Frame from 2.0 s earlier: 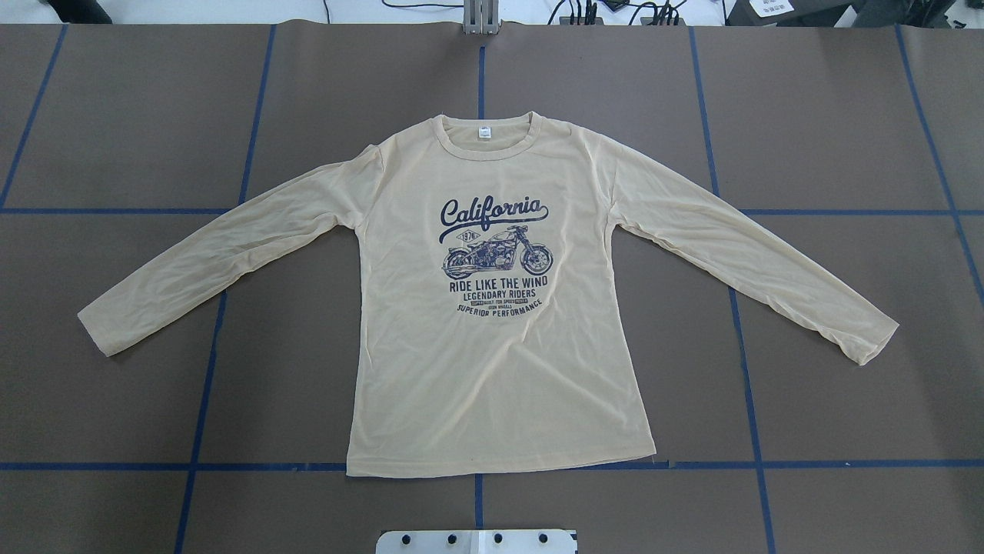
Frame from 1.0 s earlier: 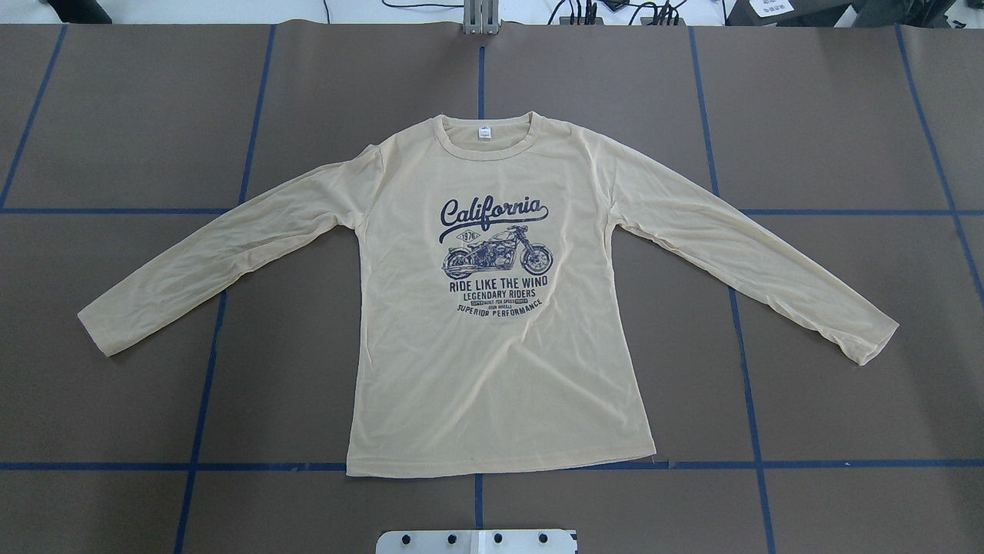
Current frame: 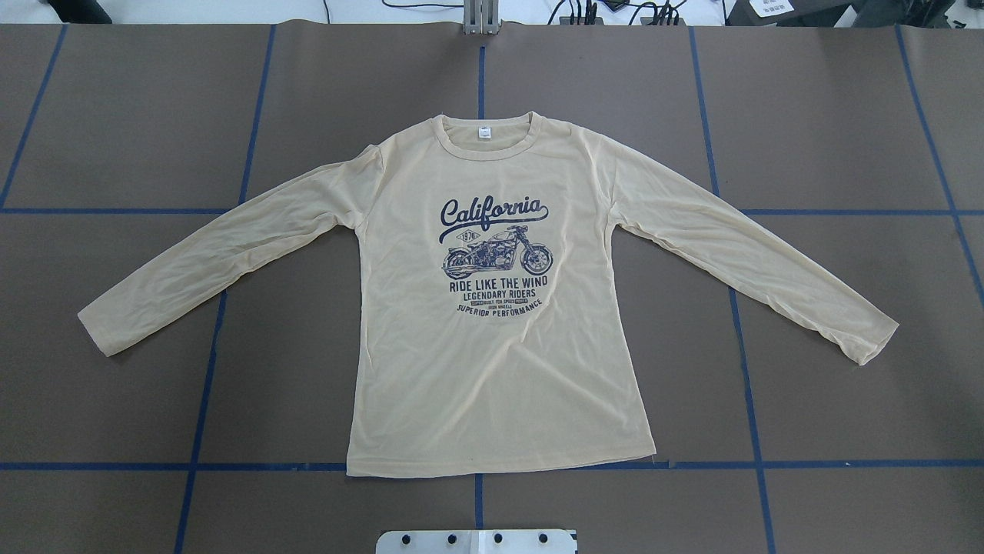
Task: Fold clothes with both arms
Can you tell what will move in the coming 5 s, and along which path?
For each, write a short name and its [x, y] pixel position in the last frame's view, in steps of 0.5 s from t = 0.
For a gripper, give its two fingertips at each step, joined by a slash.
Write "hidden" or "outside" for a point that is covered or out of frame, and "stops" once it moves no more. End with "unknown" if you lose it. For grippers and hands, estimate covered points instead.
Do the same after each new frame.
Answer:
robot's right gripper: outside [939, 236]/outside [874, 280]/[927, 274] [871, 303]/[915, 298] [874, 320]/[910, 314] [868, 327]/[900, 321] [871, 326]/[892, 322] [881, 323]/[881, 323] [870, 307]/[870, 307] [828, 256]/[828, 256] [693, 171]/[694, 171]

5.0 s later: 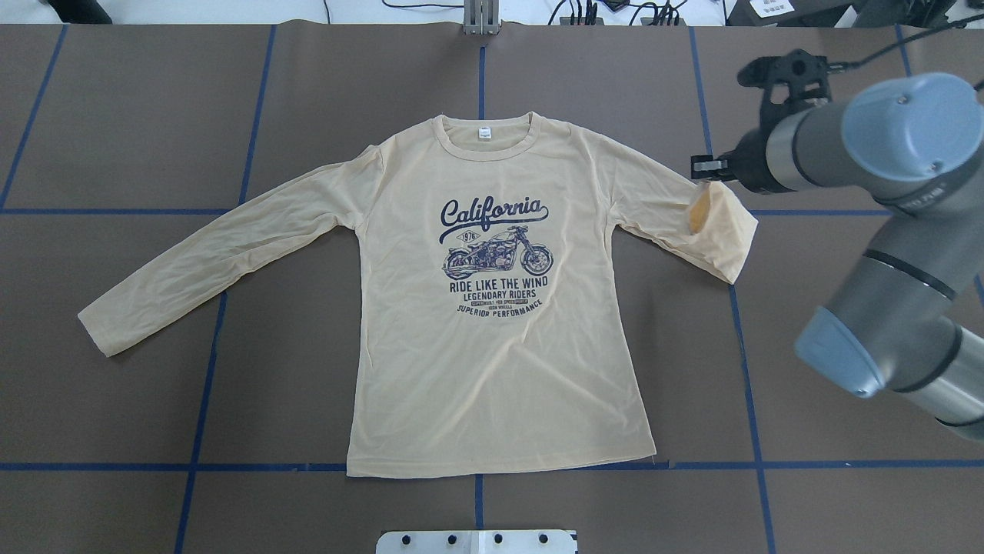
robot's left gripper: outside outside outside outside outside outside outside outside/[33, 216] outside/[51, 253] [37, 272]/[80, 282] [80, 294]/[110, 298]
robot's right gripper: [705, 177]/[706, 177] [547, 143]/[547, 143] [407, 143]/[407, 143] [355, 154]/[355, 154] [340, 158]/[353, 160] [324, 118]/[384, 129] [452, 88]/[520, 94] [704, 132]/[773, 121] [843, 176]/[905, 157] [861, 184]/[921, 164] [862, 185]/[922, 164]

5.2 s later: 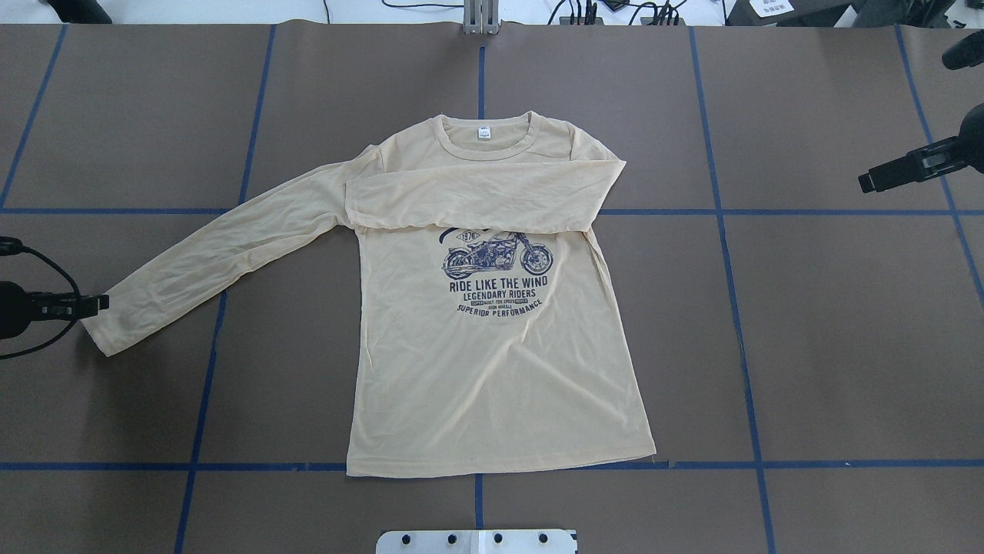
cream long-sleeve shirt: [460, 292] [460, 292] [460, 292] [460, 292] [460, 292] [460, 292] [460, 292] [458, 292] [474, 292] [482, 293] [488, 295]
robot's left gripper: [79, 298]/[108, 300] [79, 301]/[105, 303] [81, 303]/[102, 305] [80, 304]/[101, 307] [77, 307]/[98, 310] [81, 313]/[102, 316] [95, 313]/[97, 314] [94, 302]/[95, 302] [199, 219]/[200, 219] [365, 170]/[366, 170] [502, 132]/[503, 132]

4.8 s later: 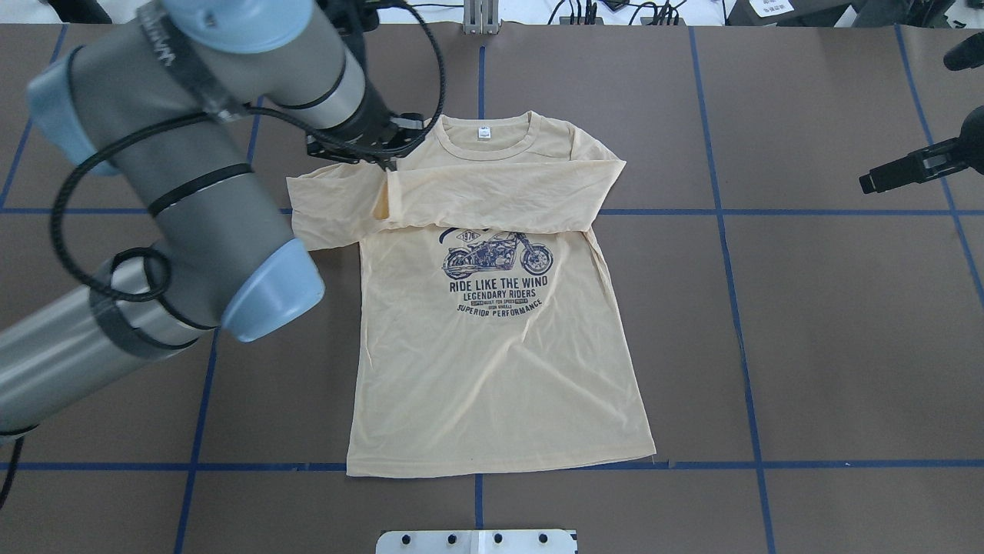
robot's left gripper: [458, 142]/[459, 142] [540, 147]/[541, 146] [576, 166]/[576, 166] [583, 172]/[607, 160] [592, 185]/[652, 161] [457, 241]/[521, 230] [327, 290]/[389, 291] [303, 356]/[361, 359] [325, 429]/[380, 427] [334, 457]/[382, 455] [338, 461]/[380, 459]
robot's right gripper: [863, 186]/[923, 166] [863, 186]/[924, 167] [863, 186]/[924, 167] [863, 186]/[923, 167] [856, 180]/[918, 166] [802, 200]/[863, 196] [707, 283]/[769, 283] [647, 359]/[709, 359] [640, 367]/[702, 366] stops

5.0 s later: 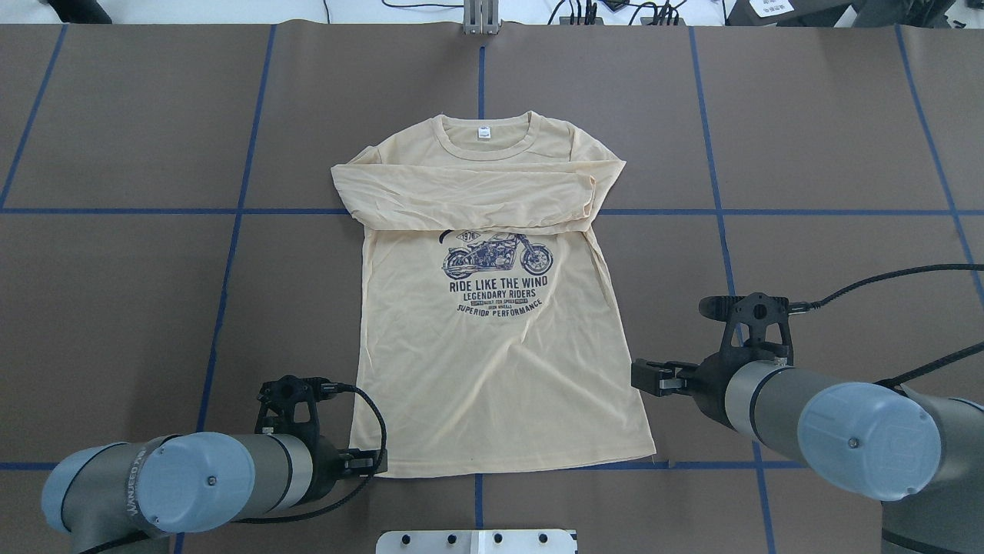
robot's left gripper: [337, 461]/[380, 459] [345, 462]/[375, 460] [357, 461]/[364, 460] [366, 459]/[366, 459] stops
robot's right gripper: [639, 366]/[701, 366] [639, 366]/[701, 366] [640, 366]/[702, 366] [640, 371]/[702, 370] [636, 391]/[689, 389] [629, 405]/[674, 402] [622, 415]/[653, 413] [631, 428]/[651, 426] [633, 436]/[654, 434] stops

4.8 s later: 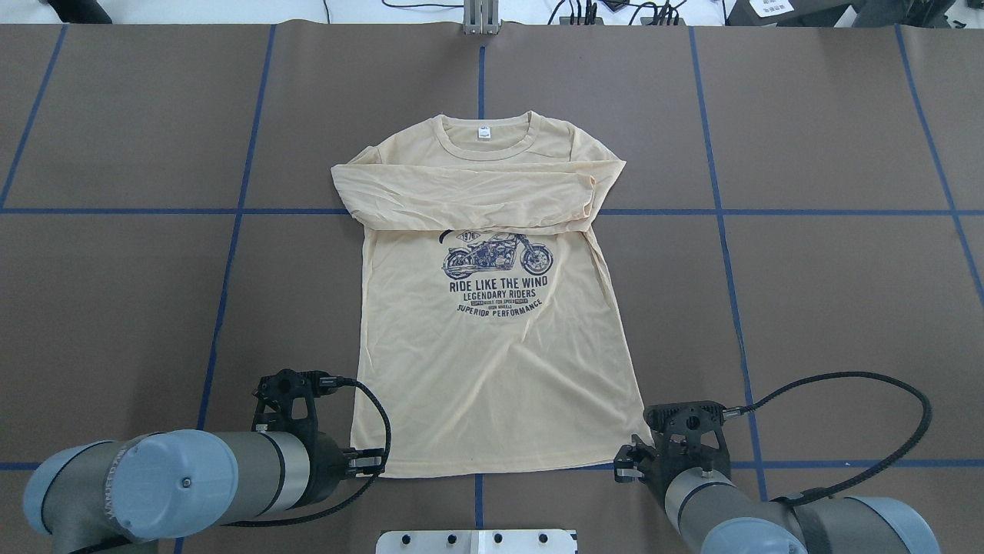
cream long-sleeve shirt: [492, 297] [492, 297] [492, 297] [493, 300] [497, 314] stops
robot's left gripper: [372, 459]/[372, 459] [372, 459]/[372, 459] [372, 459]/[372, 459] [373, 465]/[373, 465] [355, 484]/[355, 484] [353, 469]/[372, 467] [366, 463]/[395, 460] [371, 469]/[397, 466] [372, 480]/[397, 477] [374, 489]/[397, 486] [378, 489]/[394, 487]
robot's right gripper: [635, 441]/[655, 439] [638, 442]/[654, 440] [644, 441]/[644, 441] [643, 433]/[643, 433] [665, 463]/[665, 463] [654, 465]/[654, 465] stops

